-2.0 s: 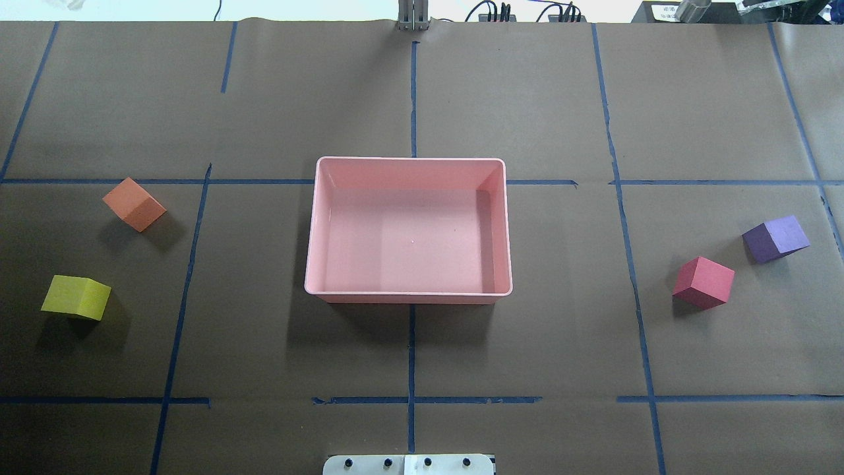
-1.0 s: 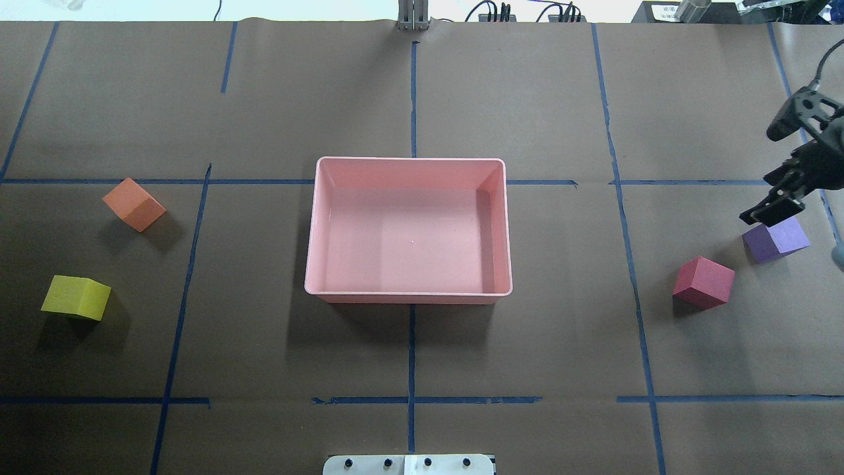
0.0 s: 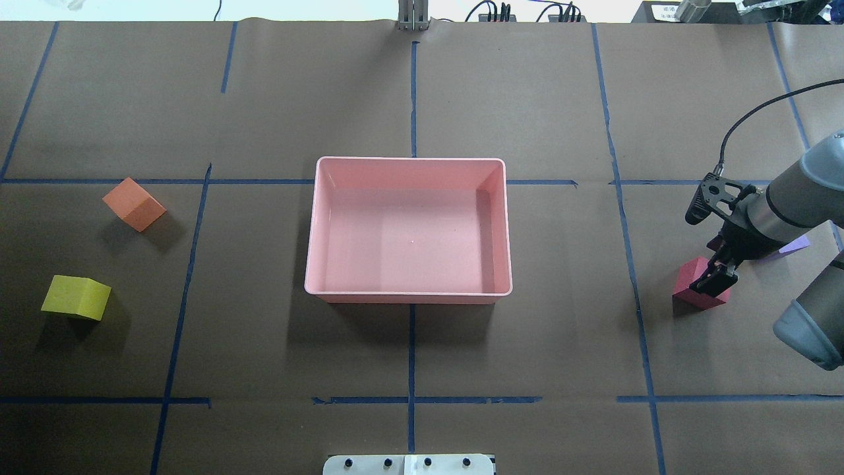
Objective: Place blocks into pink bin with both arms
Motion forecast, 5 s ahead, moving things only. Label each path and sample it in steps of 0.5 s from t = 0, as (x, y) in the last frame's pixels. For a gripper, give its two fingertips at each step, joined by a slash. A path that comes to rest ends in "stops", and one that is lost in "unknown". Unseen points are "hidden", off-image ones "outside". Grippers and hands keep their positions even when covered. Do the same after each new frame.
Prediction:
red block: (704, 282) (710, 289) (712, 292) (702, 281) (671, 256) (601, 245) (467, 236) (417, 237) (424, 228) stops
robot's right gripper: (695, 287)/(711, 249) (695, 308)/(710, 269) (698, 312)/(712, 274) (695, 300)/(708, 269) (654, 267)/(677, 245) (535, 235)/(572, 234) (441, 222)/(482, 232) (462, 212)/(520, 217) (584, 200)/(640, 188) (724, 199)/(775, 175) (773, 225)/(817, 202)

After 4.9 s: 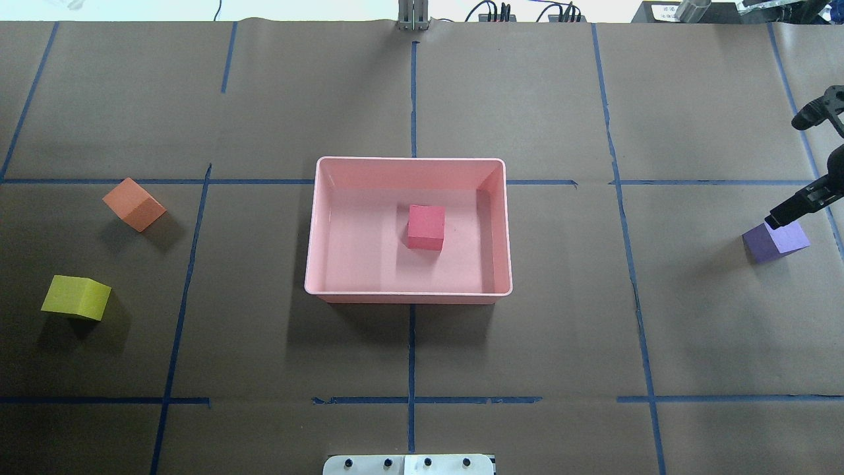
purple block: (775, 239) (775, 239) (775, 239) (775, 239) (751, 228) (680, 192) (578, 198) (490, 223) (477, 249) (475, 261) (475, 261)
robot's left gripper: outside outside outside outside outside outside outside outside/(3, 169) (25, 148)/(65, 171) (76, 148)/(110, 176) (98, 161)/(130, 188)
robot's right gripper: (770, 222)/(815, 198) (779, 234)/(821, 215) (778, 246)/(819, 227) (768, 257)/(803, 240) (741, 233)/(766, 221) (662, 204)/(692, 198) (530, 206)/(565, 207) (447, 229)/(484, 234) (437, 225)/(497, 231) (464, 221)/(525, 221) (471, 224)/(532, 223)

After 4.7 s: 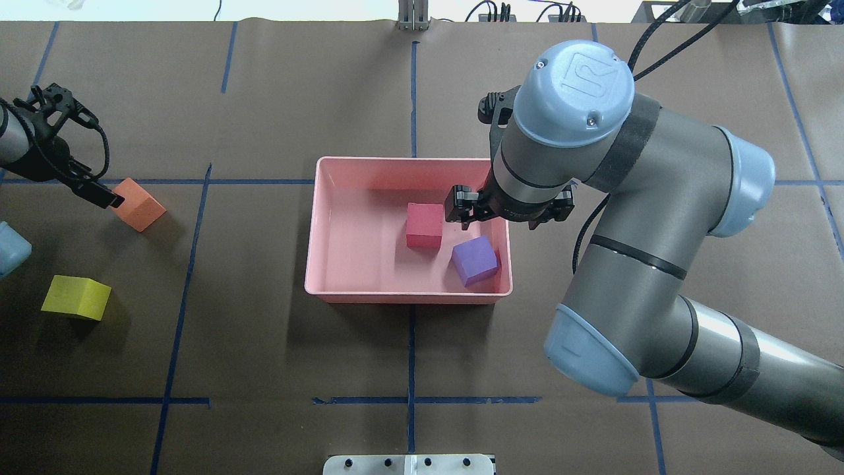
orange block: (135, 205) (138, 205) (141, 206) (154, 201) (178, 177) (238, 171) (315, 223) (347, 260) stops
robot's left gripper: (91, 154)/(123, 182) (109, 174)/(141, 199) (123, 181)/(155, 204) (147, 173)/(171, 188) (169, 152)/(196, 161) (216, 139)/(250, 142) (309, 193)/(348, 194) (267, 206)/(321, 215) (141, 225)/(192, 240) (57, 256)/(108, 270) (47, 266)/(97, 277)
robot's right gripper: (467, 222)/(528, 222) (475, 225)/(535, 225) (479, 226)/(539, 226) (487, 222)/(547, 218) (528, 204)/(587, 193) (623, 186)/(679, 167) (692, 181)/(744, 158) (707, 192)/(757, 168) (711, 196)/(760, 172) (720, 204)/(770, 181) (722, 206)/(772, 184)

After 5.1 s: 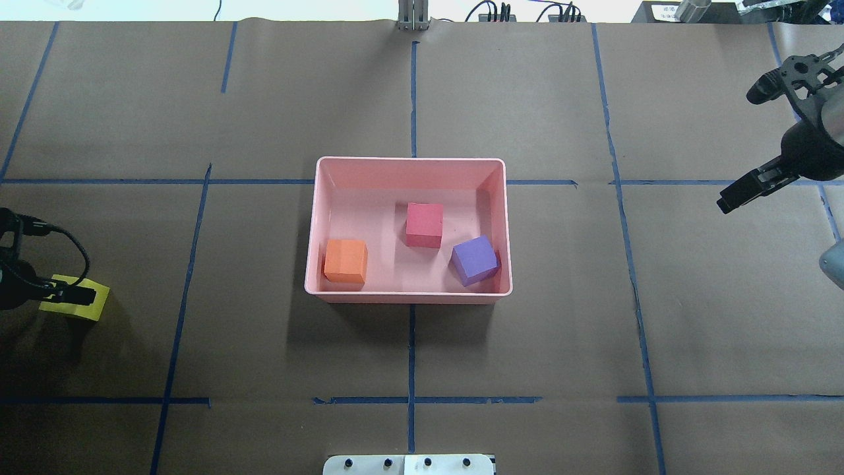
yellow block: (75, 297) (70, 297) (84, 303) (183, 279) (285, 254) (370, 240) (396, 255) stops
robot's left gripper: (48, 267)/(98, 276) (64, 268)/(104, 274) (89, 272)/(118, 276) (156, 218)/(188, 221) (274, 196)/(310, 196) (350, 204)/(396, 201) (253, 177)/(310, 188) (41, 125)/(95, 147) outside outside outside
robot's right gripper: (723, 207)/(772, 184) (724, 208)/(773, 185) (724, 208)/(773, 184) (739, 206)/(788, 182) (835, 206)/outside outside outside outside outside stops

